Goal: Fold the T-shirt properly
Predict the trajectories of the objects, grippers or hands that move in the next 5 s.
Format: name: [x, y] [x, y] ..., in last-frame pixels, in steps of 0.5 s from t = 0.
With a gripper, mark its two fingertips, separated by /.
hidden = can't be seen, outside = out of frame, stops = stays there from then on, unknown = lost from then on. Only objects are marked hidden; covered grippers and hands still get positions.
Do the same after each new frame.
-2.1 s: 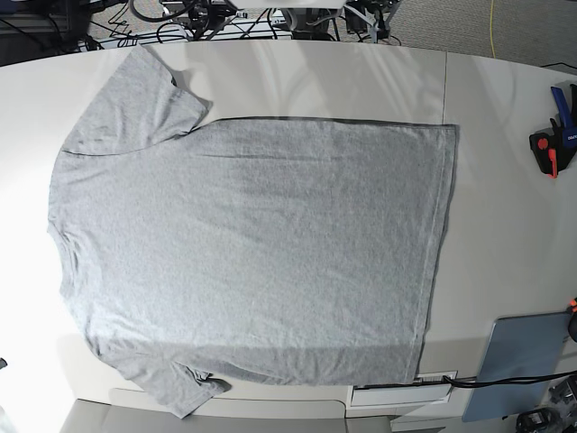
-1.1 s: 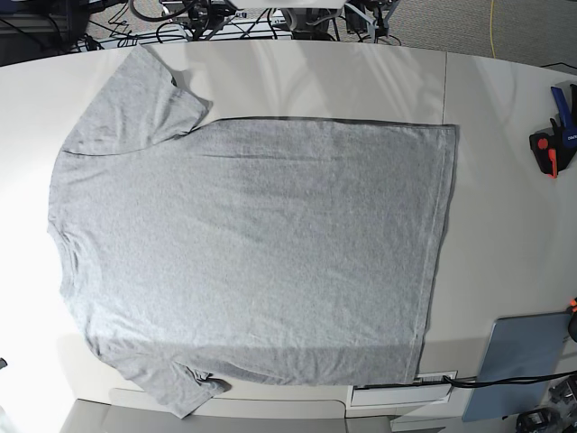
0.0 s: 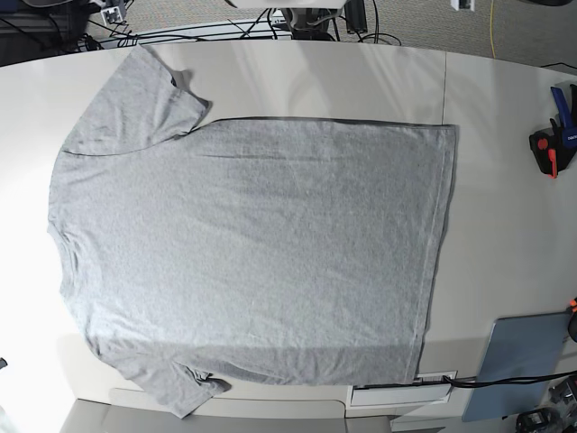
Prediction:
robot's left gripper: outside [489, 79]/[472, 66] [471, 136]/[459, 117] [428, 141]/[418, 123] [430, 153]/[423, 134] [427, 143]/[424, 135] stops
robot's right gripper: outside [125, 39]/[116, 44] [106, 73]/[98, 78] [98, 84]/[89, 89] [91, 83]/[82, 88] [85, 85]/[77, 90] [82, 78]/[64, 96] [79, 78]/[69, 100] [100, 75]/[93, 96] [112, 92]/[105, 113] [114, 98]/[108, 114]

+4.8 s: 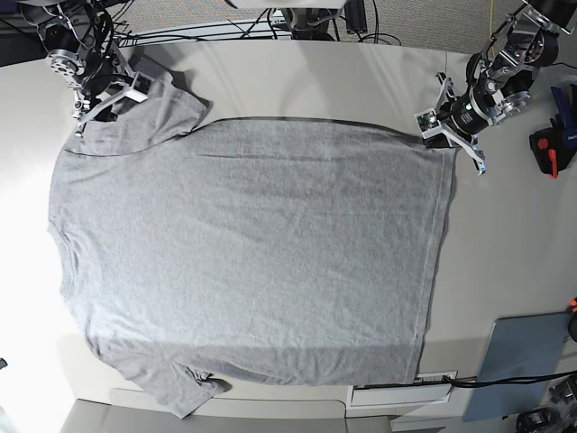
grey T-shirt: [245, 244] [245, 244] [245, 244] [248, 227] [253, 210] [255, 222] [252, 240] [252, 246] [252, 249] stops
robot's left gripper: [425, 139]/[425, 138] [425, 139]/[425, 138] [425, 139]/[425, 138] [442, 122]/[441, 121] [438, 82]/[438, 81] [465, 119]/[464, 118] [448, 162]/[447, 161] [443, 193]/[442, 192] [435, 204]/[434, 203] [436, 229]/[435, 228] [435, 228]/[435, 227]
robot's right gripper: [115, 96]/[107, 117] [108, 105]/[101, 121] [109, 110]/[108, 111] [95, 93]/[94, 95] [100, 66]/[99, 68] [89, 121]/[88, 123] [80, 170]/[79, 171] [80, 189]/[79, 190] [98, 196]/[97, 197] [109, 209]/[108, 210] [108, 223]/[106, 224]

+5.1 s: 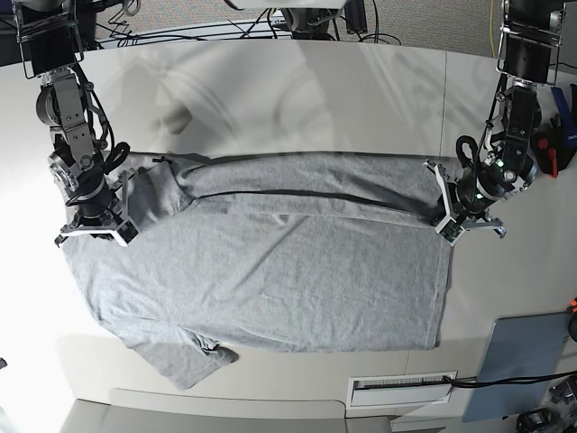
grey T-shirt: [252, 252] [252, 252] [252, 252] [251, 251] [250, 249] [248, 233] [252, 213] [258, 196] [255, 195] [266, 174] [266, 174]
robot's left gripper: [436, 228]/[435, 227] [440, 232]/[430, 224] [448, 230]/[433, 217] [422, 214]/[422, 213] [404, 192]/[403, 191] [393, 156]/[392, 156] [402, 99]/[402, 99] [403, 100]/[403, 100] [419, 112]/[419, 111] [448, 105]/[447, 104] [445, 104]/[445, 104]
robot's right gripper: [107, 229]/[105, 230] [114, 223]/[107, 230] [107, 226]/[93, 236] [103, 201]/[103, 201] [113, 165]/[113, 165] [114, 134]/[114, 134] [97, 84]/[96, 85] [86, 133]/[86, 133] [85, 106]/[85, 106] [72, 65]/[71, 65] [75, 99]/[74, 99]

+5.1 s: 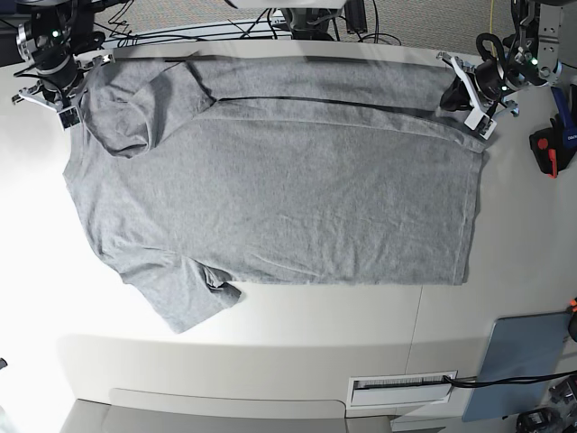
grey T-shirt: [266, 174] [268, 172] [272, 166] stops
robot's left gripper: [445, 104]/[445, 104] [445, 93]/[445, 93] [446, 88]/[442, 85] [497, 126]/[483, 117] [513, 209]/[497, 203] [473, 255]/[457, 251] [488, 277]/[472, 279] [483, 264]/[467, 266] [477, 264]/[461, 266] [466, 261]/[452, 263] [459, 263]/[457, 263]
robot's right gripper: [76, 100]/[75, 100] [71, 80]/[71, 81] [68, 73]/[68, 73] [68, 115]/[68, 115] [65, 163]/[40, 172] [83, 214]/[60, 218] [122, 235]/[99, 242] [121, 232]/[98, 239] [122, 237]/[99, 244] [122, 237]/[99, 244] [118, 258]/[87, 269]

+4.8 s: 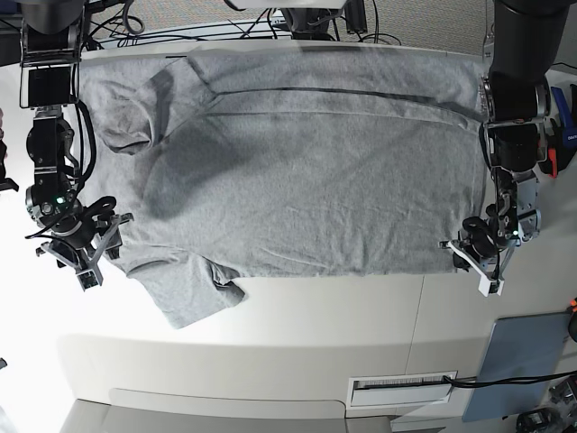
grey T-shirt: [274, 165] [274, 165] [273, 167] [270, 169] [268, 171] [268, 171] [268, 171] [268, 171] [268, 171] [266, 171] [261, 171]
robot's left gripper: [460, 262]/[458, 262] [455, 263]/[454, 263] [455, 262]/[454, 262] [455, 262]/[453, 262] [455, 265]/[453, 265] [452, 275]/[450, 275] [455, 264]/[453, 263] [454, 258]/[452, 258] stops
robot's right gripper: [116, 245]/[93, 253] [138, 275]/[108, 282] [161, 274]/[131, 278] [161, 265]/[132, 268] [144, 271]/[137, 272] [133, 297]/[127, 298] [120, 267]/[115, 269] [139, 268]/[115, 273] [151, 279]/[127, 283] [148, 271]/[128, 274] [133, 271]/[129, 272]

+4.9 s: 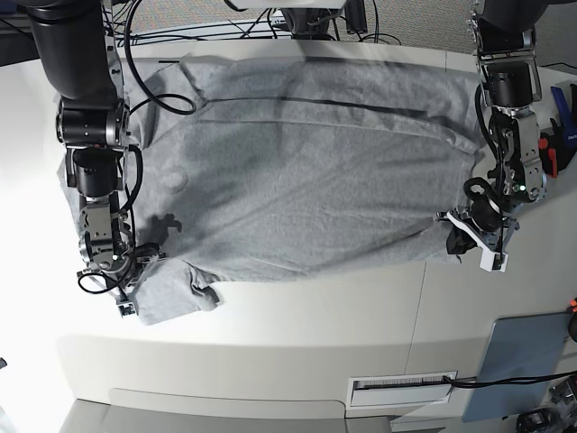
grey T-shirt: [261, 171] [261, 169] [266, 156] [269, 142] [269, 135] [268, 131] stops
robot's left gripper: [453, 256]/[451, 255] [471, 269]/[470, 269] [462, 252]/[461, 252] [478, 222]/[477, 222] [482, 178]/[480, 178] [482, 171]/[480, 171] [491, 171]/[474, 170] [492, 172]/[475, 171] [479, 175]/[463, 174] [467, 157]/[452, 157] [446, 150]/[444, 149]
robot's right gripper: [135, 271]/[131, 272] [122, 282]/[118, 283] [97, 255]/[93, 256] [86, 210]/[83, 211] [88, 175]/[85, 176] [89, 152]/[86, 153] [97, 137]/[78, 143] [107, 159]/[88, 163] [106, 146]/[88, 150] stops

